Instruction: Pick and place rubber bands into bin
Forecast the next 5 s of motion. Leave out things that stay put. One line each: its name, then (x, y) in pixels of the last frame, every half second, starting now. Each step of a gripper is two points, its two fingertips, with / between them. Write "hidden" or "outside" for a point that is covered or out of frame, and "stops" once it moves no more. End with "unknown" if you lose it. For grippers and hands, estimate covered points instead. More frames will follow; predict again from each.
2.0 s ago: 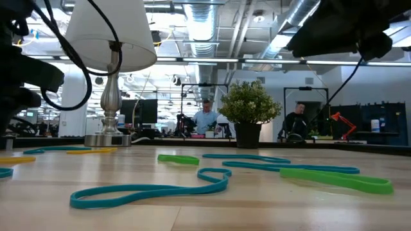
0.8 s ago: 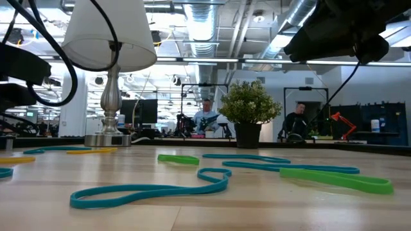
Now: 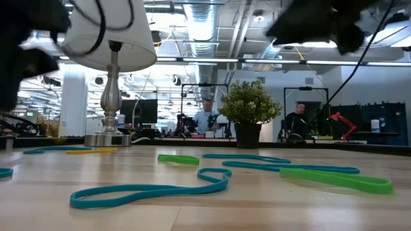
yellow rubber band: (40, 117) (80, 80) (72, 81) (63, 87) (64, 87) (67, 96) hidden hidden hidden hidden hidden
robot's left gripper: (6, 112)/(6, 112) (87, 62)/(87, 62) (89, 63)/(89, 63) (89, 62)/(89, 62) (87, 62)/(87, 62) (88, 62)/(86, 61) (95, 70)/(85, 65) (103, 72)/(96, 70) stops
robot's right gripper: (266, 37)/(271, 44) (161, 21)/(168, 27) (91, 56)/(101, 56) (100, 72)/(109, 71) (98, 76)/(99, 76) (98, 74)/(98, 74) (161, 45)/(161, 45) outside outside outside outside

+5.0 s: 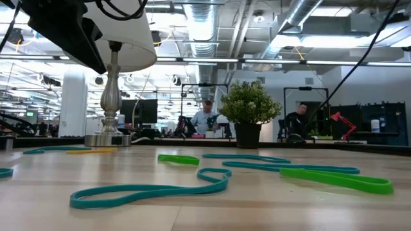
yellow rubber band: (92, 151) (92, 151) (92, 151) (92, 151) (92, 151) (92, 151) (92, 151) (92, 151) (119, 119) (131, 100) (123, 99)
robot's left gripper: (103, 71)/(98, 68) (93, 80)/(87, 79) (68, 90)/(64, 92) (73, 121)/(73, 120) (90, 132)/(92, 132) (103, 149)/(105, 151) (99, 149)/(100, 152) (89, 158)/(91, 160) (120, 129)/(120, 129) (137, 81)/(137, 81) (125, 85)/(125, 85)
robot's right gripper: outside (269, 23)/(278, 28) (262, 56)/(268, 55) outside (300, 50)/(305, 54) (286, 54)/(291, 59) (284, 52)/(289, 58) (284, 51)/(288, 57) (250, 61)/(256, 66) (148, 59)/(156, 60) (126, 82)/(136, 79)

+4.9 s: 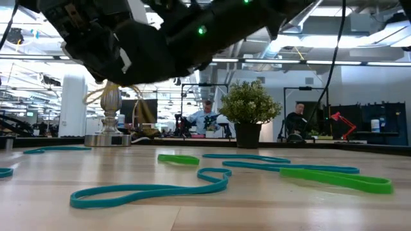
yellow rubber band: (123, 100) (123, 96) (123, 101) (133, 101) hidden hidden hidden hidden hidden hidden hidden
robot's left gripper: (126, 84)/(126, 84) (131, 74)/(131, 74) (127, 79)/(127, 79) (130, 70)/(130, 70) (118, 64)/(117, 63) (119, 75)/(118, 74) stops
robot's right gripper: (125, 81)/(135, 79) (129, 93)/(139, 91) (129, 95)/(130, 95) (132, 96)/(132, 96) (140, 91)/(140, 91) outside outside outside outside outside outside

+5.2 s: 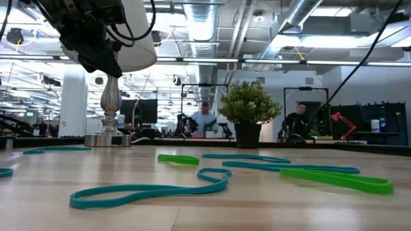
robot's right gripper: outside outside outside outside/(345, 2) (331, 98)/(333, 107) (332, 135)/(335, 141) (343, 184)/(346, 184) (333, 184)/(333, 184) (397, 36)/(397, 36) outside outside

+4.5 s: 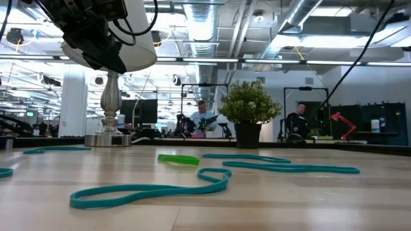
green rubber band: (179, 159) (179, 159) (179, 159) (179, 159) (180, 159) (181, 159) (182, 158) (196, 147) (253, 99) hidden hidden
robot's left gripper: (124, 70)/(123, 69) (124, 70)/(123, 69) (124, 70)/(123, 68) (123, 76)/(122, 75) (117, 118)/(115, 118) (121, 58)/(119, 56) (118, 51)/(117, 49) stops
robot's right gripper: outside outside outside (331, 67)/(335, 67) (211, 86)/(215, 88) (172, 100)/(178, 104) (183, 161)/(188, 161) (182, 160)/(184, 160) (297, 65)/(297, 66) outside outside

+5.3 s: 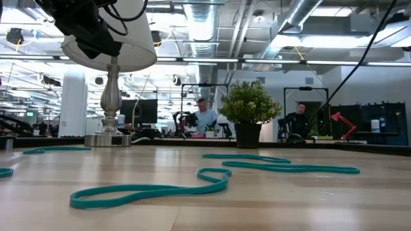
teal rubber band: (57, 150) (57, 150) (57, 150) (57, 150) (57, 150) (57, 149) (73, 134) (100, 108) (118, 75) (95, 70) (81, 84)
robot's left gripper: (117, 53)/(116, 51) (117, 53)/(116, 51) (121, 56)/(120, 54) (85, 96)/(85, 95) (64, 130)/(65, 130) (64, 145)/(65, 146) (65, 147)/(66, 148) (81, 143)/(81, 143) (136, 36)/(136, 36) (124, 35)/(124, 35) (119, 40)/(119, 40)
robot's right gripper: outside outside outside (272, 1)/(280, 5) outside/(268, 1) outside (286, 37)/(290, 40) (245, 45)/(249, 49) (179, 55)/(182, 60) (114, 85)/(120, 88) (116, 73)/(121, 78)

